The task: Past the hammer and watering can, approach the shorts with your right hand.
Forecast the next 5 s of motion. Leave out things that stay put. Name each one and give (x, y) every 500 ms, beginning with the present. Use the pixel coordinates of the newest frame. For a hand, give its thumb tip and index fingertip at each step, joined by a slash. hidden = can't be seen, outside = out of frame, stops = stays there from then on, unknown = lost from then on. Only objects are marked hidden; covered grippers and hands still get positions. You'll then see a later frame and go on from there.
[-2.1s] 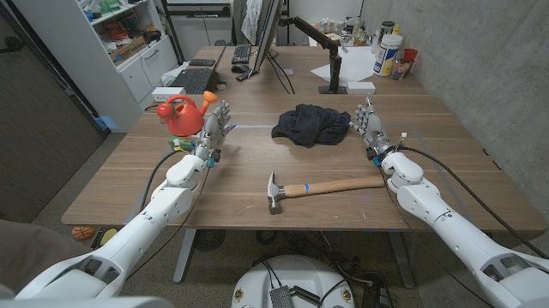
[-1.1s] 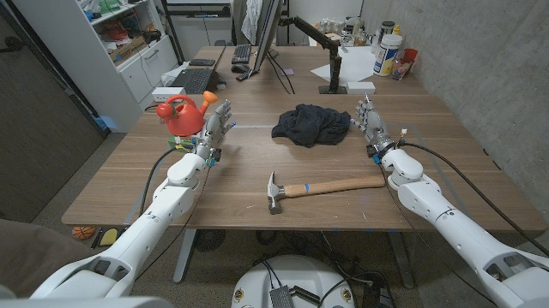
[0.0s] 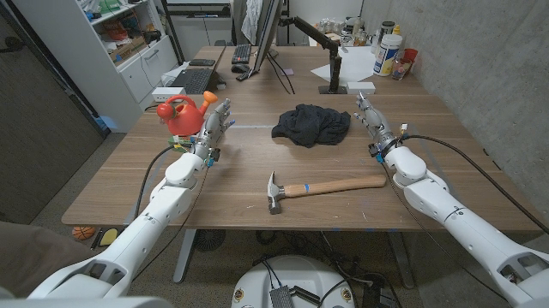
right robot hand: (354, 114)/(360, 92) (356, 110)/(357, 92) (357, 102)/(351, 90) (347, 93)/(348, 85) (338, 96)/(344, 83) (330, 101)/(338, 82) (324, 105)/(331, 82) (317, 108)/(323, 82) (312, 111)/(316, 84) (307, 112)/(310, 86) (304, 112)/(306, 86)

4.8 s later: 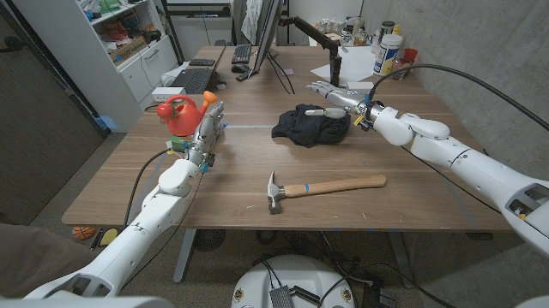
right robot hand: (305, 112)/(307, 86) (303, 112)/(305, 86) (302, 112)/(304, 86) (303, 113)/(304, 86) (303, 114)/(304, 86) (303, 114)/(305, 87) (304, 115)/(305, 89) (304, 116)/(305, 91) (303, 118)/(305, 93) (301, 120)/(303, 95) (299, 121)/(301, 97)

